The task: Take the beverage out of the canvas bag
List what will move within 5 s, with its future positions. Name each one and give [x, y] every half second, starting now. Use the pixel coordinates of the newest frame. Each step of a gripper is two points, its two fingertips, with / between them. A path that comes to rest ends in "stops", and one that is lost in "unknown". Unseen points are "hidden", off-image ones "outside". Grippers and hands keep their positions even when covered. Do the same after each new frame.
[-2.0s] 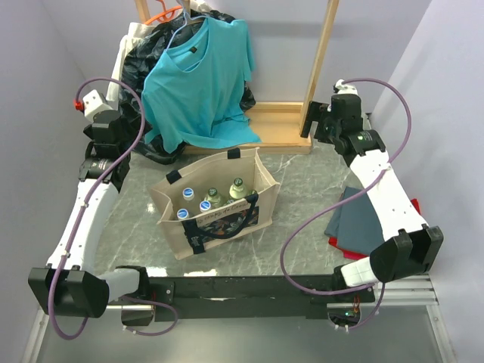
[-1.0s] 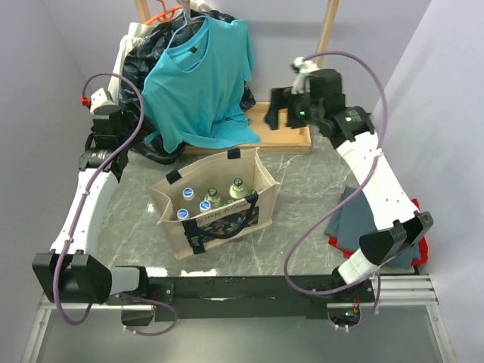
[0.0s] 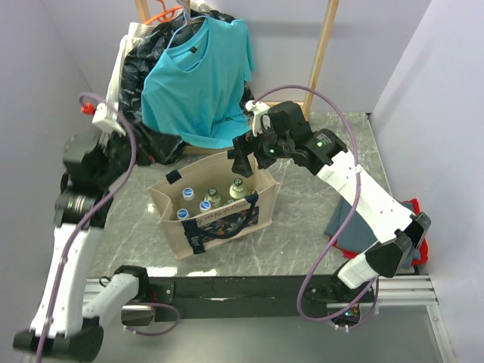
robot's left gripper: [159, 138]/[179, 135] [166, 176]/[184, 177] [158, 180]/[179, 176] [182, 168]/[206, 167] [200, 168]/[221, 176] [214, 204]/[233, 213] [226, 230]/[243, 242] [222, 227]/[239, 238] [226, 234]/[242, 245] stops
robot's right gripper: [233, 169]/[254, 156] [229, 162]/[249, 149] [225, 163]/[245, 151] [220, 165]/[240, 153] [223, 164]/[243, 152] [223, 163]/[244, 151] [220, 173]/[239, 161] [224, 186]/[242, 175] [226, 188]/[246, 177] [226, 189]/[245, 178] [226, 191]/[242, 181]

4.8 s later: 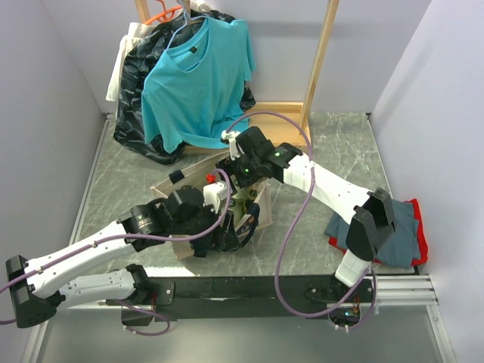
clear glass bottle with green cap: [238, 196] [238, 196] [238, 196] [238, 196] [238, 196] [235, 190] [235, 186] [235, 182] [235, 179] [235, 176] [236, 172]
robot's left gripper: [224, 233]/[240, 244] [224, 232]/[240, 243] [222, 230]/[239, 241] [214, 221]/[235, 232] [163, 174]/[188, 175] [148, 181]/[176, 172] [137, 168]/[164, 158] [142, 157]/[167, 149] [146, 159]/[170, 151] stops
robot's right gripper: [225, 192]/[242, 181] [229, 191]/[244, 182] [235, 189]/[243, 185] [236, 188]/[242, 184] [236, 188]/[242, 184] [234, 180]/[241, 176] [235, 180]/[242, 176] [233, 173]/[240, 169] [232, 164]/[239, 158] stops

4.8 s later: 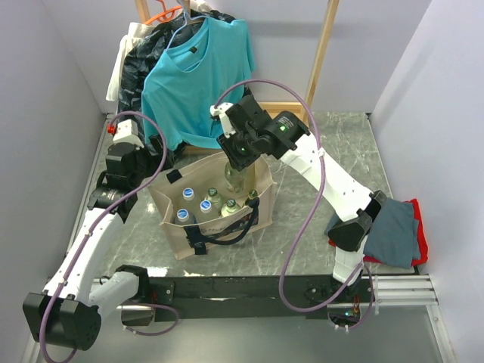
clear glass bottle with green cap: [235, 174] [238, 167] [245, 158] [256, 146] [272, 138] [282, 142] [291, 150] [293, 154] [294, 157] stops
robot's right gripper: [233, 166]/[240, 160] [237, 160]/[244, 154] [243, 151]/[251, 145] [258, 137]/[267, 131] [272, 128]/[282, 123] [290, 132]/[300, 129] [295, 137]/[304, 135] [291, 148]/[300, 147] [289, 155]/[297, 154] [290, 153]/[298, 152] [294, 154]/[302, 154]

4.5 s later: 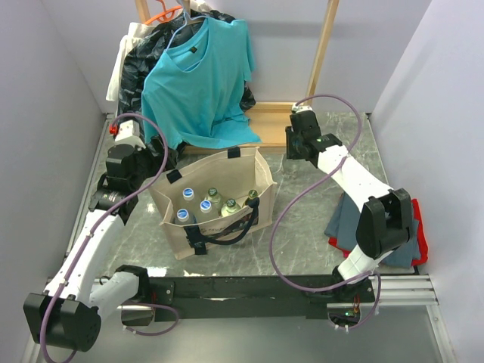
robot's left gripper: [152, 158]/[175, 151] [152, 158]/[175, 151] [152, 158]/[176, 151] [153, 158]/[176, 152] [153, 158]/[176, 152] [154, 159]/[177, 152] [161, 148]/[184, 146] [165, 147]/[187, 146] stops
robot's right gripper: [291, 153]/[299, 152] [294, 154]/[302, 153] [294, 153]/[302, 153] [293, 152]/[301, 152] [290, 149]/[305, 149] [290, 141]/[316, 143] [290, 123]/[318, 125] [260, 124]/[286, 120] [237, 151]/[260, 138] [223, 169]/[244, 154] [231, 185]/[250, 170]

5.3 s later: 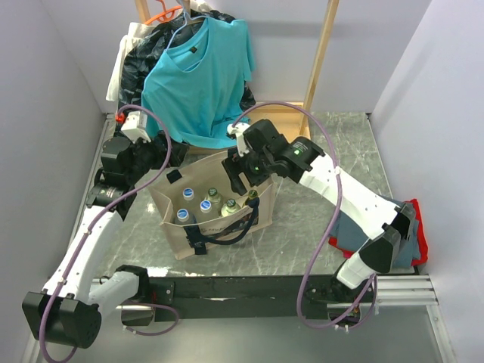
robot's right gripper: [233, 190]/[253, 175] [236, 194]/[256, 180] [235, 198]/[254, 184] [236, 200]/[254, 186] [235, 200]/[254, 186] [237, 205]/[256, 191] [237, 208]/[256, 194] [240, 208]/[258, 194] [245, 208]/[257, 198] [249, 205]/[256, 199] [249, 204]/[256, 199]

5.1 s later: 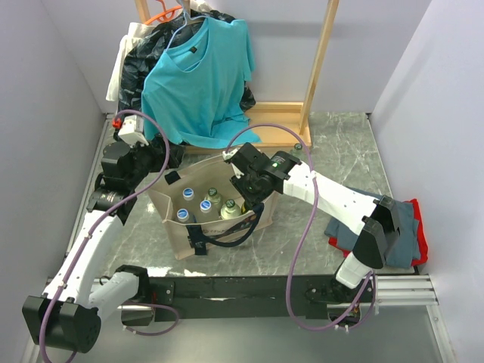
dark green glass bottle: [249, 208] [248, 206] [247, 203] [247, 200] [246, 196] [241, 190] [237, 186] [238, 190] [239, 190] stops
robot's right gripper: [249, 204]/[256, 198] [248, 199]/[255, 193] [248, 198]/[255, 193] [246, 191]/[253, 186] [243, 185]/[250, 180] [236, 176]/[243, 170] [232, 179]/[239, 173] [232, 182]/[238, 177] [231, 180]/[238, 175] [231, 180]/[238, 175] [229, 181]/[242, 171]

